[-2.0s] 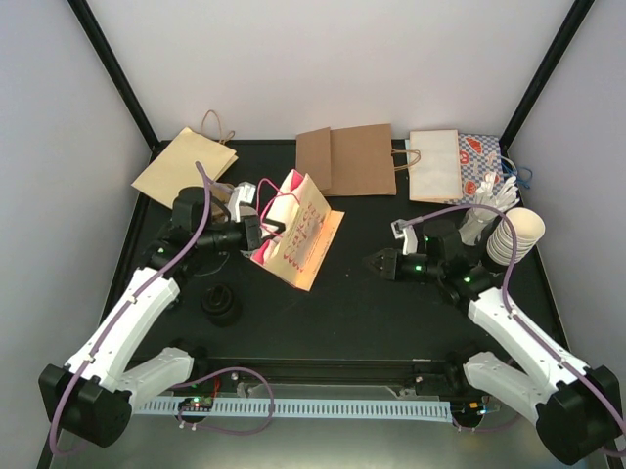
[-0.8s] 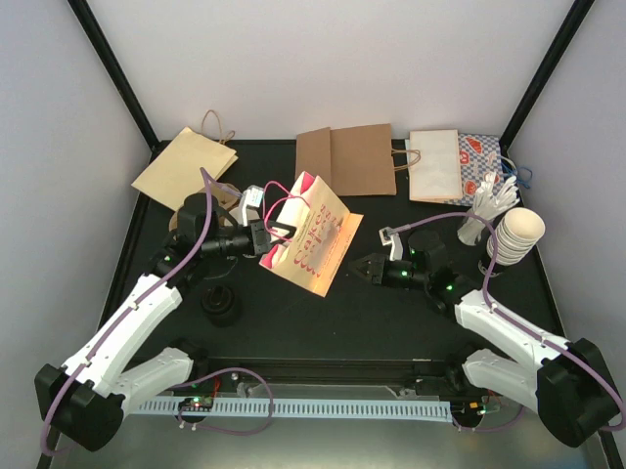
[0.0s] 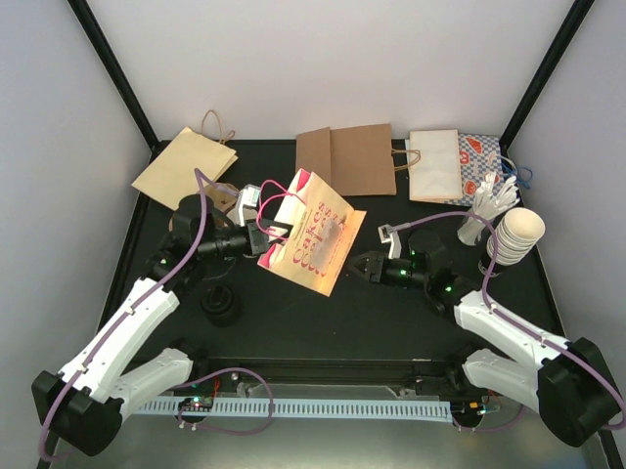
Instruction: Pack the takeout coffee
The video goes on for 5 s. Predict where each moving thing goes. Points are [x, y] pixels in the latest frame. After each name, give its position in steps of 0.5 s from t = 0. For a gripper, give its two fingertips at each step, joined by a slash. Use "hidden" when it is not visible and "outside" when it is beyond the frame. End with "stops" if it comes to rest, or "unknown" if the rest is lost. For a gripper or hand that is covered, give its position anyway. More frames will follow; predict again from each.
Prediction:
cream and pink paper bag: [312, 233] [312, 234] [312, 234] [312, 234] [313, 235] [314, 237] [314, 237] [316, 237] [316, 237] [317, 237] [325, 242]
robot's left gripper: [293, 230]/[293, 230] [294, 231]/[294, 231] [294, 231]/[294, 231] [294, 231]/[294, 231] [294, 231]/[294, 231] [292, 231]/[292, 231] [273, 225]/[273, 225] [265, 226]/[265, 226] [265, 229]/[265, 229] [281, 228]/[281, 228] [296, 228]/[296, 228]
robot's right gripper: [346, 263]/[351, 264] [343, 260]/[349, 261] [342, 258]/[347, 259] [341, 255]/[346, 256] [344, 261]/[346, 261] [352, 264]/[352, 264] [366, 265]/[366, 265] [371, 268]/[371, 268] [371, 273]/[371, 273] [373, 273]/[377, 273] [384, 253]/[389, 253]

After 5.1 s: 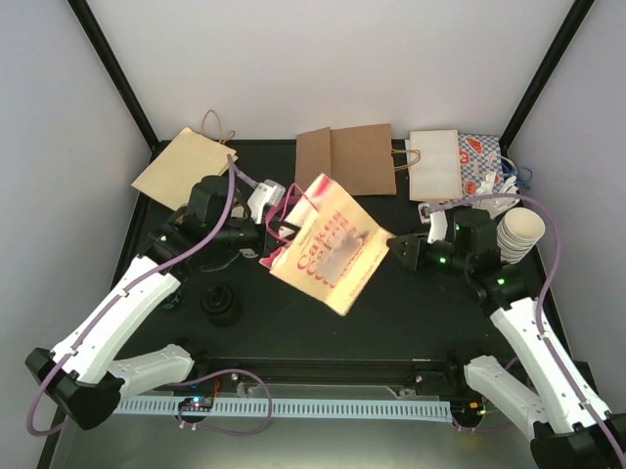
cream and pink paper bag: [328, 244] [323, 239] [322, 242] [324, 250] [325, 255] [321, 254] [317, 254] [315, 256] [315, 258] [319, 264] [326, 275]
robot's left gripper: [299, 231]/[299, 231] [300, 226]/[300, 226] [303, 230]/[303, 230] [305, 236]/[305, 236] [308, 240]/[308, 241] [305, 237]/[305, 237] [302, 235]/[302, 235] [307, 239]/[307, 239] [312, 248]/[312, 248] [317, 256]/[317, 256] [323, 263]/[323, 263]
robot's right gripper: [388, 242]/[393, 241] [393, 227]/[399, 226] [401, 216]/[406, 213] [378, 203]/[378, 203] [340, 213]/[340, 213] [334, 233]/[334, 233] [352, 256]/[352, 256] [340, 273]/[340, 273] [338, 272]/[338, 272] [340, 281]/[340, 281] [335, 275]/[335, 275]

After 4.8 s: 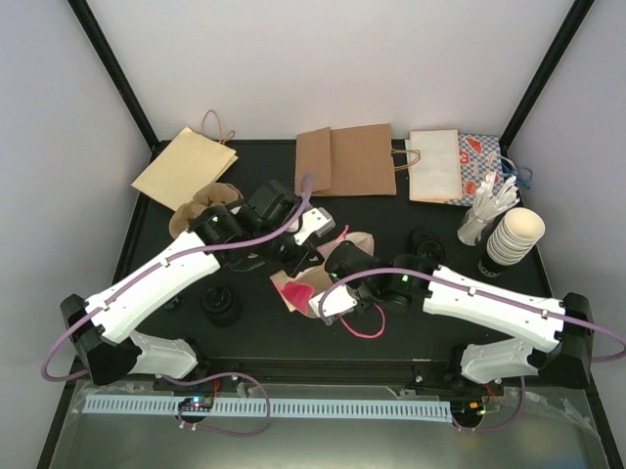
cream and pink paper bag: [326, 274] [328, 278] [330, 283] [332, 288] [332, 289] [329, 283] [330, 280] [329, 278] [329, 275] [330, 276] [332, 280]
robot's left gripper: [322, 262]/[322, 262] [325, 266]/[325, 266] [325, 269]/[325, 269] [322, 271]/[322, 271] [319, 271]/[319, 271] [320, 269]/[321, 269] [316, 252]/[316, 252] [310, 246]/[310, 246] [309, 238]/[309, 238] [320, 248]/[320, 248] [326, 256]/[326, 256]
robot's right gripper: [339, 281]/[339, 281] [337, 276]/[337, 276] [338, 274]/[338, 274] [334, 278]/[334, 278] [339, 279]/[339, 279] [342, 296]/[342, 296] [346, 312]/[346, 312] [350, 317]/[350, 317] [356, 315]/[356, 315] [351, 287]/[351, 287] [343, 271]/[343, 271]

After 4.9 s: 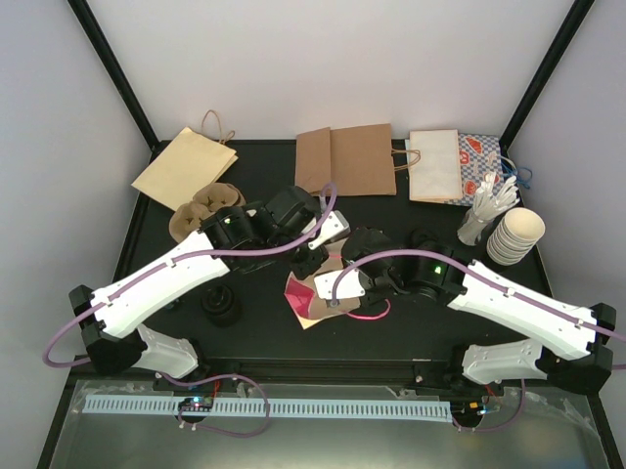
cream and pink paper bag: [332, 279] [335, 282] [337, 282] [335, 265] [334, 261] [335, 265] [335, 258] [338, 257] [340, 259] [340, 254] [336, 242]
robot's left gripper: [326, 255]/[326, 255] [329, 260]/[329, 260] [333, 270]/[333, 270] [331, 271]/[331, 271] [330, 265]/[330, 265] [333, 266]/[333, 266] [333, 260]/[333, 260] [341, 259]/[341, 259] [341, 257]/[341, 257] [342, 252]/[342, 252] [343, 252]/[343, 252]
robot's right gripper: [344, 272]/[344, 272] [339, 281]/[339, 281] [340, 285]/[340, 285] [336, 290]/[336, 290] [344, 295]/[344, 295] [344, 279]/[344, 279] [344, 268]/[344, 268] [347, 255]/[347, 255] [341, 259]/[341, 259] [342, 265]/[342, 265] [346, 243]/[346, 243]

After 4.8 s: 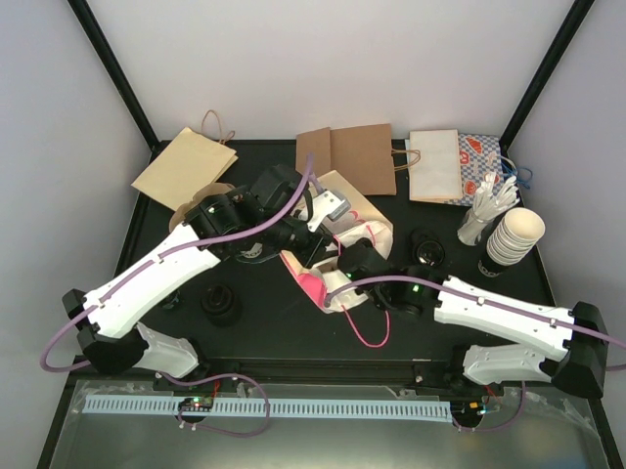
cream and pink paper bag: [336, 242] [334, 242] [334, 243] [335, 277] [345, 283] [339, 278] [336, 271] [347, 251] [339, 245] [322, 254] [308, 263]
robot's left gripper: [343, 251]/[343, 252] [347, 258]/[347, 258] [353, 260]/[353, 260] [340, 257]/[340, 257] [337, 245]/[337, 245] [330, 241]/[330, 242] [330, 244]/[330, 244] [331, 230]/[331, 230] [318, 218]/[345, 217] [291, 212]/[326, 212] [296, 221]/[324, 222]
robot's right gripper: [346, 249]/[346, 249] [342, 243]/[342, 243] [347, 244]/[347, 244] [346, 280]/[346, 280] [352, 317]/[352, 317] [352, 326]/[352, 326] [343, 277]/[343, 277] [397, 202]/[420, 185] [430, 190]/[465, 187] [415, 202]/[451, 198] [391, 198]/[419, 206]

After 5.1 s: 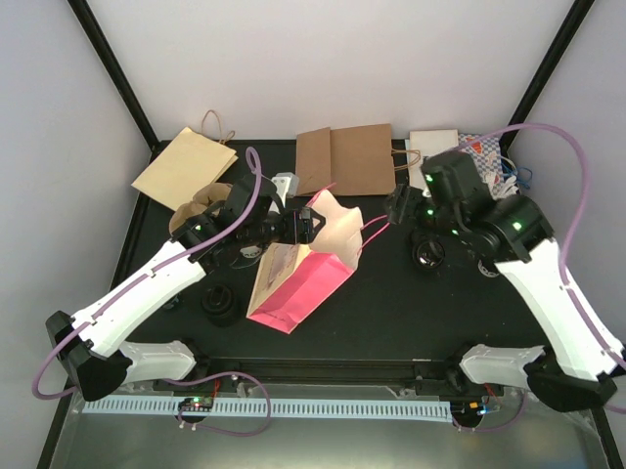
cream and pink paper bag: [308, 264] [306, 261] [304, 257] [297, 242] [381, 255] [377, 241] [372, 227] [380, 229] [388, 233] stops
robot's left gripper: [297, 220]/[324, 221] [299, 220]/[326, 221] [328, 207]/[352, 208] [342, 185]/[361, 185] [346, 195]/[358, 196] [321, 189]/[341, 191] [273, 182]/[298, 182] [239, 191]/[270, 191] [211, 202]/[248, 198] [168, 206]/[208, 192] [182, 223]/[207, 201]
robot's right gripper: [387, 202]/[413, 210] [382, 224]/[382, 224] [381, 219]/[381, 219] [391, 218]/[391, 218] [403, 205]/[403, 205] [407, 189]/[407, 189] [393, 171]/[393, 171] [399, 182]/[401, 183] [402, 190]/[425, 197] [418, 193]/[456, 200] [425, 199]/[464, 206]

